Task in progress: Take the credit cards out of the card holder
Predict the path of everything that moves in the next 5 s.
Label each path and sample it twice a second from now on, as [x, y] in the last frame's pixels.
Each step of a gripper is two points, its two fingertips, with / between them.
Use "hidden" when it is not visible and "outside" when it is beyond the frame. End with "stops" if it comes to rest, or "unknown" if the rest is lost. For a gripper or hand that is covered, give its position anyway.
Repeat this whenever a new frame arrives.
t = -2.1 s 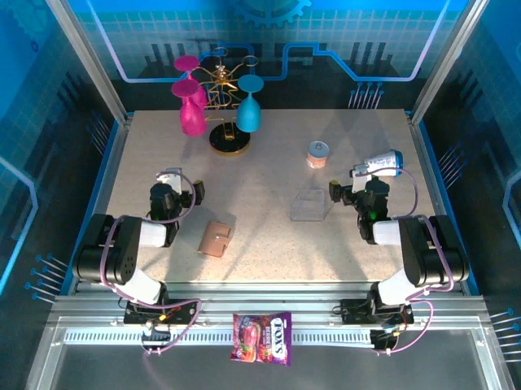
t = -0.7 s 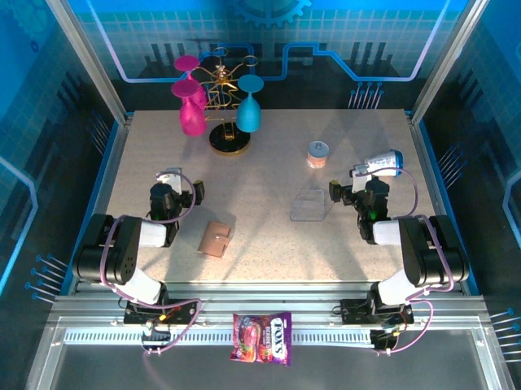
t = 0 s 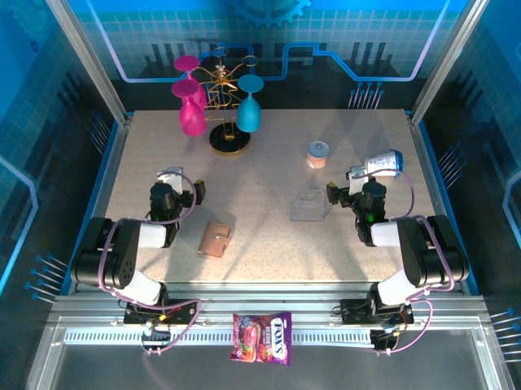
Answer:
clear plastic card stand: [309, 205] [309, 205] [309, 205] [309, 205] [309, 205] [309, 205] [308, 204] [305, 202] [271, 190] stops
robot's left gripper: [171, 181]/[198, 181] [170, 176]/[198, 176] [174, 169]/[202, 169] [193, 176]/[219, 174] [198, 189]/[223, 185] [199, 187]/[224, 179] [201, 189]/[225, 181] [201, 188]/[225, 180] [200, 189]/[224, 180] stops
robot's right gripper: [333, 183]/[359, 178] [332, 180]/[360, 174] [330, 177]/[357, 169] [328, 182]/[349, 182] [321, 189]/[333, 191] [319, 191]/[325, 192] [321, 194]/[324, 195] [318, 193]/[319, 193] [287, 180]/[287, 180] stops

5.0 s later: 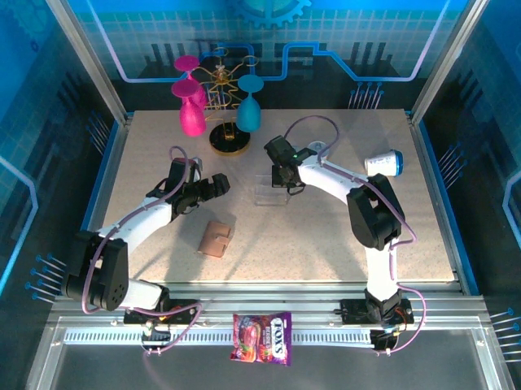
brown leather card holder: [215, 239] [215, 239] [215, 239] [215, 239] [216, 240] [221, 239] [240, 240] [259, 239] [266, 237] stops
robot's left gripper: [201, 192]/[225, 184] [202, 196]/[226, 187] [208, 215]/[233, 211] [204, 233]/[232, 232] [203, 239]/[230, 241] [209, 240]/[233, 243] [230, 239]/[253, 243] [249, 240]/[272, 241] [253, 237]/[280, 238] [249, 227]/[274, 222] [250, 226]/[263, 218]
robot's right gripper: [286, 180]/[287, 180] [285, 181]/[290, 181] [290, 171]/[296, 172] [292, 172]/[299, 173] [295, 172]/[302, 172] [297, 172]/[304, 173] [307, 176]/[314, 177] [311, 176]/[318, 177] [313, 179]/[320, 180] [301, 187]/[310, 188] [281, 212]/[290, 212]

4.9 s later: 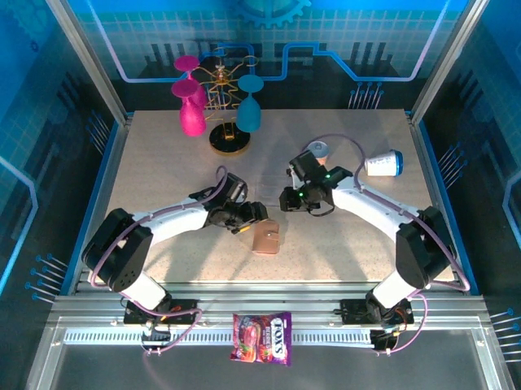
robot's left gripper: [250, 226]/[265, 218] [250, 230]/[257, 224] [242, 226]/[246, 222] [237, 223]/[240, 218] [235, 222]/[239, 218] [236, 223]/[240, 218] [246, 229]/[249, 225] [260, 236]/[261, 234] stops
robot's right gripper: [284, 206]/[292, 206] [273, 227]/[281, 227] [268, 235]/[277, 234] [265, 235]/[274, 234] [263, 237]/[272, 235] [266, 236]/[271, 235] [268, 236]/[270, 235] [269, 235]/[270, 235] [277, 233]/[281, 233] [281, 236]/[288, 237] [283, 240]/[287, 241]

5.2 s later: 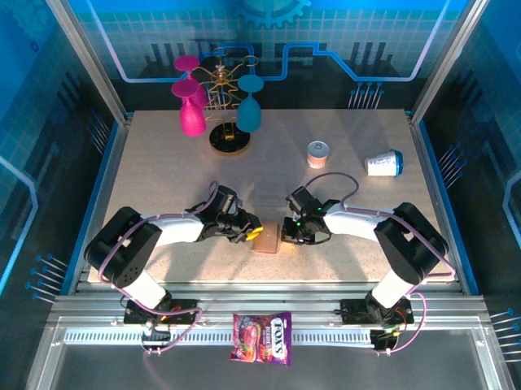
brown leather card holder: [266, 236] [269, 236] [270, 226] [262, 229] [256, 232] [263, 232] [269, 233] stops
red credit card: hidden hidden hidden hidden [253, 232] [257, 232] [262, 233] stops
robot's left gripper: [258, 232]/[262, 229] [254, 222]/[258, 217] [250, 217]/[254, 212] [249, 214]/[253, 209] [249, 216]/[253, 212] [265, 217]/[269, 214] [279, 219]/[282, 217] [283, 225]/[286, 223] [284, 223]/[287, 221] [284, 223]/[286, 221] [275, 214]/[278, 212]
robot's right gripper: [284, 239]/[286, 240] [286, 235]/[287, 235] [284, 222]/[285, 222] [269, 217]/[270, 217] [269, 224]/[270, 224] [291, 228]/[292, 228] [300, 232]/[301, 232] [302, 228]/[307, 229] [297, 219]/[303, 220] [289, 230]/[293, 231] [286, 232]/[291, 232]

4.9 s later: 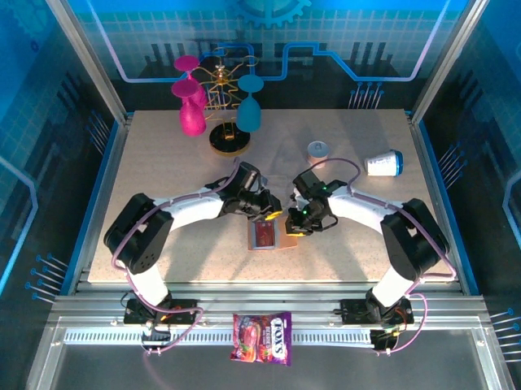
robot's left gripper: [278, 213]/[281, 211] [265, 226]/[268, 224] [264, 228]/[267, 226] [262, 229]/[265, 228] [259, 231]/[262, 229] [259, 229]/[263, 227] [263, 226]/[266, 224] [262, 229]/[264, 228] stops
robot's right gripper: [289, 233]/[293, 234] [279, 228]/[283, 228] [282, 233]/[285, 233] [282, 233]/[285, 233] [283, 230]/[286, 230] [280, 225]/[285, 225] [273, 230]/[279, 231] [275, 228]/[278, 229] [273, 229]/[276, 231] stops

